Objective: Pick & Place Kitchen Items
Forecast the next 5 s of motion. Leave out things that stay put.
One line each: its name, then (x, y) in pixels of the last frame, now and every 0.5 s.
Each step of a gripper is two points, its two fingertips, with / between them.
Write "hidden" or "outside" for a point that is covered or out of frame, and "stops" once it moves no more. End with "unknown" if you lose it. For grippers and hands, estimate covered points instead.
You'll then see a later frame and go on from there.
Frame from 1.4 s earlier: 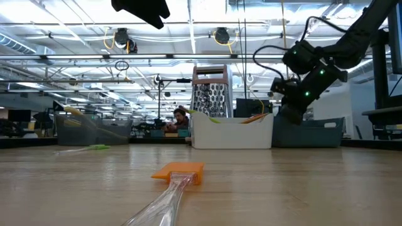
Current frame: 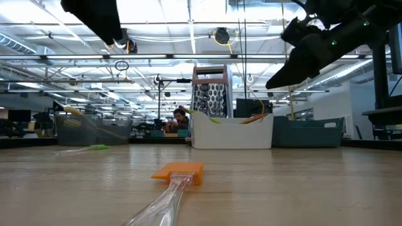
green silicone utensil with clear handle: (85, 149) (85, 149) (85, 149) (85, 149) (85, 149) (85, 149) (85, 149) (85, 149) (88, 150) (93, 150) (99, 150)
robot's left gripper: (113, 45)/(120, 41) (107, 37)/(114, 33) (101, 53)/(109, 51) (105, 93)/(114, 88) (102, 107)/(112, 105) (100, 114)/(114, 110) (92, 138)/(109, 137) (89, 148)/(107, 149) (98, 149)/(105, 149) (104, 147)/(109, 147) (125, 141)/(127, 140)
robot's right gripper: (268, 82)/(267, 84) (273, 75)/(271, 79) (283, 68)/(278, 74) (279, 65)/(272, 74) (274, 91)/(267, 96) (266, 90)/(260, 96) (265, 87)/(259, 93) (264, 87)/(259, 93) (264, 87)/(259, 93) (264, 87)/(258, 93) (263, 84)/(257, 90)

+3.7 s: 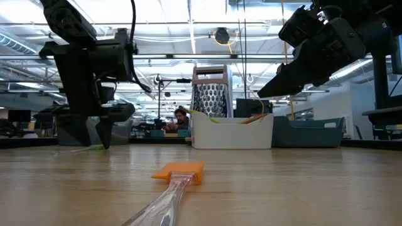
green silicone utensil with clear handle: (84, 149) (90, 150) (95, 150) (99, 150) (99, 150) (96, 145) (97, 148) (118, 139) (154, 117) (171, 104) (174, 104)
robot's left gripper: (90, 148)/(107, 149) (100, 149)/(105, 149) (121, 143)/(123, 142) (118, 142)/(123, 142) (112, 143)/(127, 143) (110, 154)/(123, 155) (116, 155)/(117, 155) (134, 138)/(135, 138) (180, 76)/(180, 76) (182, 69)/(182, 69) (183, 66)/(183, 66)
robot's right gripper: (264, 87)/(258, 93) (264, 87)/(258, 93) (263, 85)/(258, 92) (261, 81)/(256, 88) (261, 80)/(255, 87) (260, 79)/(255, 87) (260, 79)/(255, 87) (259, 77)/(254, 85) (236, 66)/(238, 76) (216, 72)/(220, 82) (183, 65)/(190, 74)

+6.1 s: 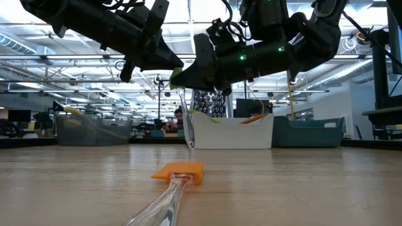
green silicone utensil with clear handle: (184, 108) (190, 111) (194, 112) (195, 112) (204, 102) (231, 101) (258, 100) (279, 99) hidden hidden hidden
robot's left gripper: (183, 65)/(184, 64) (181, 70)/(182, 69) (180, 74)/(181, 73) (176, 80)/(182, 72) (173, 85)/(181, 76) (173, 85)/(181, 76) stops
robot's right gripper: (176, 83)/(178, 84) (180, 91)/(182, 92) (181, 94)/(182, 95) (181, 96)/(182, 97) (195, 93)/(196, 93) (235, 72)/(235, 72) (266, 79)/(266, 78) (284, 104)/(284, 102) (284, 118)/(284, 116) (286, 129)/(286, 128) (288, 136)/(287, 134)

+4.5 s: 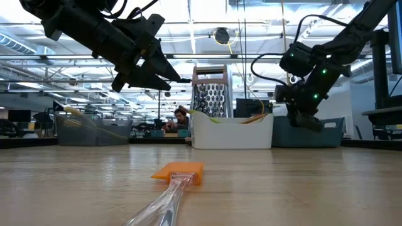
robot's left gripper: (172, 87)/(180, 79) (172, 87)/(180, 79) (172, 88)/(180, 79) (172, 88)/(180, 79) (172, 89)/(181, 78) (153, 99)/(163, 86) (108, 92)/(122, 78) outside outside outside outside
robot's right gripper: (286, 129)/(286, 128) (288, 136)/(287, 134) (288, 137)/(287, 132) (287, 132)/(287, 124) (276, 105)/(277, 100) (263, 73)/(263, 74) (253, 60)/(252, 65) (243, 56)/(240, 62) (238, 50)/(236, 57) (237, 47)/(236, 55) (237, 45)/(235, 53)

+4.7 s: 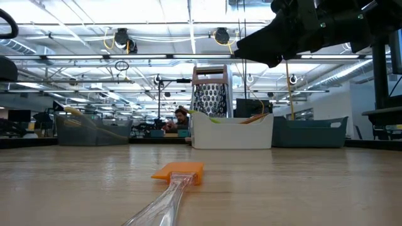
yellow spatula with clear handle: hidden hidden hidden (21, 123) (87, 95) (175, 50) (211, 31) (214, 33) (215, 36) (216, 42) (229, 55)
robot's left gripper: outside outside outside (43, 121)/(46, 119) (134, 86)/(136, 85) (222, 24)/(223, 23) (236, 9)/(236, 8) (236, 11)/(237, 10) (236, 14)/(236, 12) (232, 24)/(236, 19) (230, 29)/(234, 24)
robot's right gripper: (237, 45)/(235, 53) (237, 45)/(235, 53) (237, 45)/(235, 53) (237, 44)/(235, 53) (238, 46)/(237, 57) (255, 28)/(246, 44) (241, 15)/(235, 32) (227, 18)/(225, 29) (225, 24)/(225, 25) (225, 28)/(225, 29) (233, 32)/(232, 33)

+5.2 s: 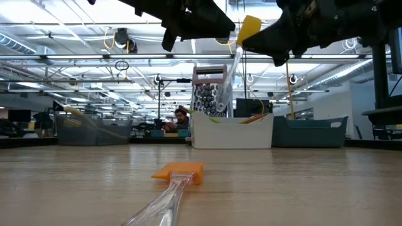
yellow spatula with clear handle: (237, 62) (266, 63) (286, 78) (306, 104) hidden hidden hidden hidden hidden hidden hidden
teal plastic basket: (309, 132) (309, 132) (309, 132) (309, 132) (313, 132) (317, 132) stops
robot's right gripper: (243, 44)/(243, 45) (270, 50)/(270, 50) (287, 67)/(288, 67) (308, 97)/(308, 97) (324, 114)/(324, 113) (322, 119)/(324, 115) (317, 122)/(321, 116) (308, 111)/(316, 105) (289, 86)/(295, 86) (292, 58)/(291, 67) (285, 24)/(279, 40)

